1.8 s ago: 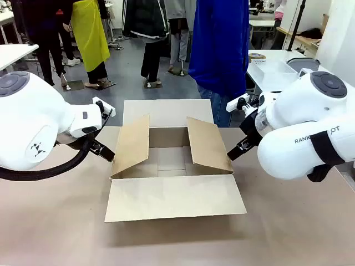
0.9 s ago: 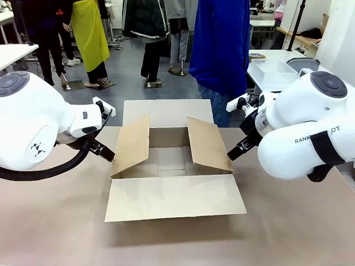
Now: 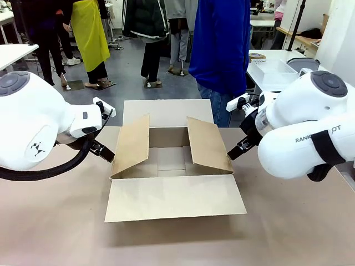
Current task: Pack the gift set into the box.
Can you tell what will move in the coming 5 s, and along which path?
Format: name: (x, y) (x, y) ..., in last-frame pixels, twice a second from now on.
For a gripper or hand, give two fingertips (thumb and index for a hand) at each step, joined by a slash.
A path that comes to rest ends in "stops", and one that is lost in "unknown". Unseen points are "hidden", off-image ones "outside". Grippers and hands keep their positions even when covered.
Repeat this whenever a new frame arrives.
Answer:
hand on the left: outside outside (248, 103)/(243, 106) (265, 91)/(260, 94) (288, 78)/(285, 83) outside outside outside outside outside outside
robot's left gripper: (111, 160)/(91, 147) (97, 138)/(76, 131) (25, 107)/(24, 124) outside outside outside (74, 110)/(63, 131) (69, 108)/(59, 130) (78, 99)/(65, 120) (151, 116)/(121, 117) (151, 125)/(120, 123)
robot's right gripper: (248, 143)/(230, 156) (265, 118)/(246, 121) (326, 120)/(326, 97) outside outside (348, 144)/(351, 119) (251, 134)/(230, 126) (224, 146)/(201, 137) stops

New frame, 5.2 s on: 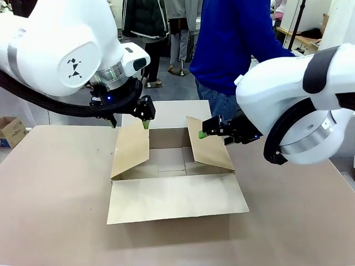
robot's left gripper: (147, 127)/(116, 125) (161, 143)/(130, 141) (159, 147)/(131, 143) (148, 148)/(120, 141) (141, 140)/(113, 136) (126, 135)/(95, 135) (106, 138)/(75, 145) (87, 141)/(58, 155) stops
robot's right gripper: (224, 143)/(201, 135) (224, 143)/(201, 135) (224, 143)/(201, 135) (224, 143)/(201, 135) (224, 143)/(201, 135) (224, 143)/(201, 135) (224, 143)/(201, 135) (224, 143)/(201, 135) (224, 144)/(201, 137) (217, 139)/(188, 143) (201, 126)/(173, 134)

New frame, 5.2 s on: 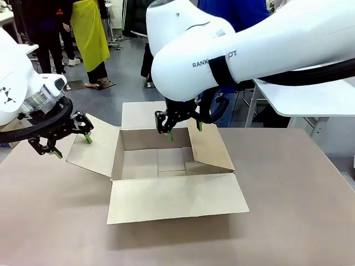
white plastic basket: hidden hidden hidden hidden hidden (245, 79) (239, 83) (233, 89) (223, 88) (191, 102) (166, 124)
gray zippered pouch: hidden hidden hidden hidden hidden (249, 72) (243, 77) (236, 84) (227, 84) (197, 96) (174, 118)
small white digital clock: hidden hidden hidden hidden hidden (232, 76) (225, 80) (216, 85) (202, 84) (167, 96) (140, 119)
hand on the left: outside outside outside outside outside (223, 71)/(226, 81) (215, 74)/(217, 85) (206, 78)/(206, 90) (194, 76)/(190, 88) (155, 87)/(149, 96) (126, 108)/(117, 116)
hand on the right: outside outside outside outside outside (253, 64)/(261, 66) (252, 70)/(260, 70) (250, 76)/(258, 76) (246, 81)/(252, 83) (223, 87)/(231, 93) (204, 103)/(215, 112)
robot's right gripper: (200, 130)/(173, 138) (208, 141)/(182, 149) (213, 136)/(188, 146) (235, 125)/(207, 134) (261, 123)/(231, 128) (277, 138)/(249, 135) (275, 135)/(246, 134) stops

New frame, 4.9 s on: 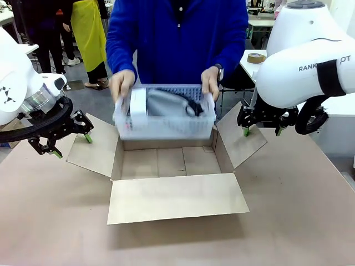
white plastic basket: (165, 112) (170, 157) (170, 157) (170, 157) (170, 157) (170, 157) (170, 157) (170, 157) (170, 157) (170, 157) hidden
gray zippered pouch: (172, 105) (177, 157) (177, 157) (177, 157) (177, 157) (177, 157) (177, 157) (177, 157) (177, 157) (177, 157) hidden
small white digital clock: (139, 106) (144, 158) (144, 158) (144, 158) (144, 158) (144, 158) (144, 158) hidden hidden hidden hidden
black marker with red cap: (128, 117) (133, 165) (133, 165) (133, 165) (133, 165) (133, 165) (133, 165) hidden hidden hidden hidden
hand on the left: (124, 95)/(116, 102) (134, 138)/(126, 149) (149, 105)/(141, 117) outside outside outside (128, 115)/(123, 120) (117, 117)/(126, 132) (116, 137)/(125, 163) (114, 158)/(117, 185) (126, 161)/(120, 181)
hand on the right: (205, 93)/(215, 100) (196, 127)/(209, 141) (189, 102)/(193, 117) (213, 122)/(216, 126) (212, 121)/(216, 125) (213, 120)/(216, 124) (213, 119)/(216, 122) (212, 125)/(217, 131) (203, 130)/(217, 136) (196, 129)/(211, 134) (183, 131)/(190, 133)
robot's left gripper: (89, 141)/(60, 155) (89, 141)/(60, 155) (89, 141)/(60, 155) (54, 116)/(33, 141) outside outside stops
robot's right gripper: (276, 134)/(247, 133) (276, 134)/(247, 133) (276, 134)/(247, 133) (300, 110)/(278, 96) outside (348, 136)/(348, 105) (352, 137)/(352, 106) stops

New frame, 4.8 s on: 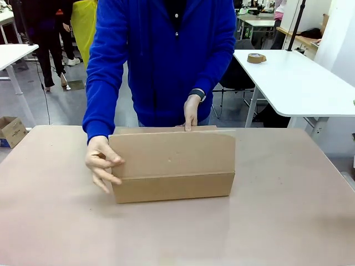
hand on the left: (123, 161)/(121, 183) (131, 161)/(118, 178) (147, 133)/(133, 141) (151, 123)/(138, 133) (150, 124)/(136, 137) stops
hand on the right: (188, 130)/(194, 133) (175, 131)/(184, 133) (194, 146)/(206, 156) (199, 139)/(212, 153) (199, 127)/(210, 140) stops
robot's left gripper: outside outside outside outside (59, 100)/(71, 128) (91, 111)/(106, 131) (121, 136)/(133, 130) (133, 153)/(140, 130) (138, 162)/(148, 138) (152, 170)/(158, 148) (154, 163)/(156, 143)
robot's right gripper: (352, 137)/(353, 106) (352, 137)/(353, 106) (352, 137)/(353, 106) (352, 137)/(353, 106) (264, 134)/(259, 121) (224, 142)/(222, 141) (205, 134)/(211, 148) (198, 128)/(203, 146) (197, 132)/(201, 150) (192, 139)/(194, 157) (188, 142)/(190, 160)

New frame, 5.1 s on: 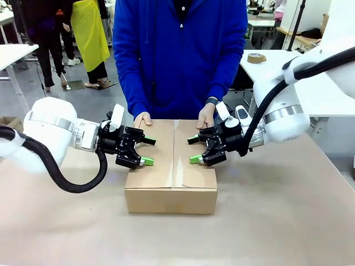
roll of brown tape: (256, 58) (256, 58) (256, 58) (256, 58) (257, 58) (258, 58) (260, 58) (231, 77) (197, 88) (194, 88) (185, 95)
hand on the left: (150, 125)/(136, 139) (150, 125)/(136, 139) outside outside outside outside (217, 98)/(212, 101) (228, 66)/(230, 80) (185, 63)/(190, 70) (160, 42)/(164, 58) (167, 128)/(166, 137)
hand on the right: (199, 127)/(210, 140) (199, 127)/(210, 139) (206, 120)/(216, 128) (215, 111)/(222, 115) (225, 100)/(231, 101) (239, 79)/(247, 80) (254, 58)/(264, 59) (231, 64)/(240, 70) (197, 72)/(202, 86) (196, 73)/(195, 84) (186, 85)/(189, 97)

